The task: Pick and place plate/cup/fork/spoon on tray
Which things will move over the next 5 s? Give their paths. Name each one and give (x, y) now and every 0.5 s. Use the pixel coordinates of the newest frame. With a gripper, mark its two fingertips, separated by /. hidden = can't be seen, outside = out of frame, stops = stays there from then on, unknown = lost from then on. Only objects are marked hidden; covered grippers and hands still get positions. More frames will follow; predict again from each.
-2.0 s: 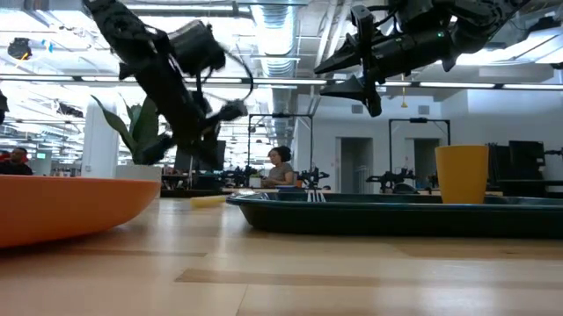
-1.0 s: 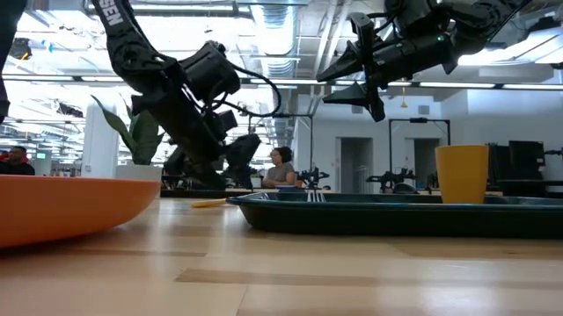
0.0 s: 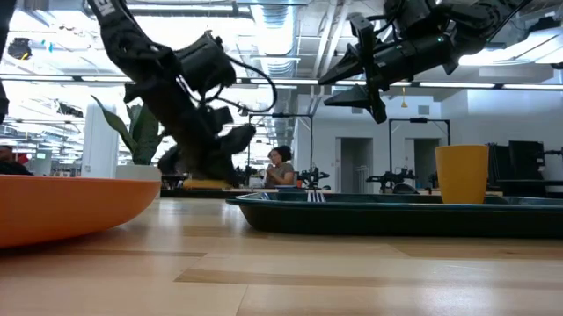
spoon with yellow handle: (221, 184) (227, 132) (230, 121) (233, 110) (234, 105) (237, 105) (256, 121) (280, 148) (290, 173) (283, 182) (288, 189)
robot's left gripper: (231, 186)/(234, 186) (241, 132)/(244, 131) (241, 108)/(244, 107) (243, 106)/(246, 106) (243, 106)/(246, 106) (246, 103)/(248, 103) (250, 105)/(259, 102) (225, 77)/(243, 65) (217, 66)/(234, 55) (214, 68)/(231, 58) (214, 68)/(231, 59)
robot's right gripper: (319, 83)/(325, 104) (306, 91)/(314, 112) (276, 83)/(284, 102) (267, 98)/(275, 116) (271, 101)/(279, 114) (272, 100)/(273, 101) (275, 100)/(275, 101) (291, 129)/(291, 129) (298, 146)/(298, 146) (286, 166)/(286, 166) (293, 177)/(294, 179)

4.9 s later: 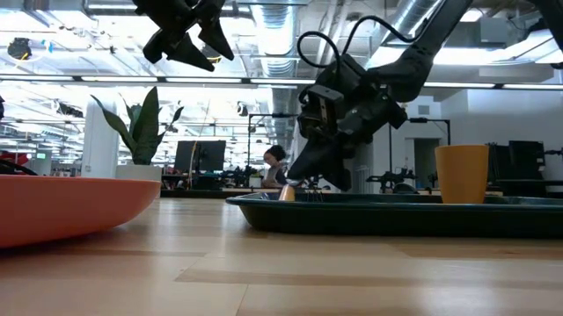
spoon with yellow handle: (289, 189) (287, 189) (287, 191) (286, 196) (286, 199) stops
orange plate: (35, 208) (35, 208) (35, 208) (35, 208) (35, 208) (35, 208) (40, 139) (34, 170) (16, 208) (26, 208) (79, 211)
robot's left gripper: (214, 68)/(231, 58) (214, 68)/(231, 59) (213, 69)/(231, 59) (212, 70)/(229, 61) (194, 94)/(205, 81) (125, 168)/(128, 158) (84, 207)/(80, 198) (94, 196)/(93, 184) (75, 193)/(65, 178) (32, 213)/(15, 203) (23, 202)/(23, 201)
robot's right gripper: (293, 176)/(294, 178) (292, 177)/(294, 181) (291, 175)/(294, 184) (290, 172)/(294, 188) (294, 131)/(298, 148) (298, 76)/(299, 97) stops

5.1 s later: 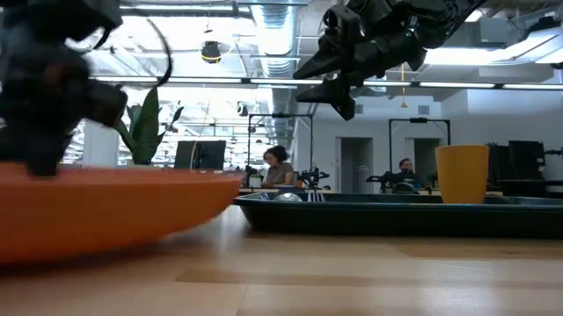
orange plate: (90, 212) (185, 140) (231, 111) (241, 111) (248, 112) (279, 100) (380, 114) (466, 145) (488, 175) (487, 191) (486, 197)
robot's left gripper: (46, 188)/(46, 187) (131, 106)/(131, 106) (168, 106)/(168, 106) (178, 104)/(178, 104) (183, 103)/(183, 103) (191, 98)/(197, 94) (204, 94)/(220, 74) (207, 98)/(223, 81) (205, 103)/(222, 87) stops
robot's right gripper: (296, 77)/(299, 101) (295, 76)/(298, 100) (290, 75)/(295, 98) (293, 84)/(299, 106) (309, 112)/(312, 120) (324, 115)/(325, 116) (403, 129)/(403, 130) (444, 131)/(443, 132) (451, 165)/(449, 166) (444, 173)/(430, 175) (409, 147)/(398, 152)

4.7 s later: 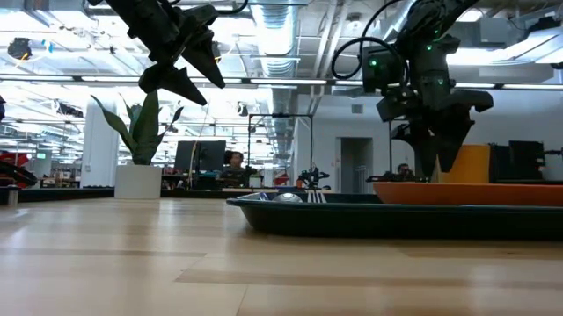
robot's left gripper: (205, 103)/(222, 88) (208, 103)/(224, 90) outside (194, 10)/(197, 1) (184, 71)/(184, 62) (167, 109)/(169, 101) (166, 77)/(165, 67) (146, 105)/(149, 100) stops
robot's right gripper: (447, 172)/(430, 175) (374, 122)/(367, 129) outside outside (455, 22)/(446, 39) (440, 52)/(432, 68) (437, 75)/(430, 89) (437, 83)/(431, 97) stops

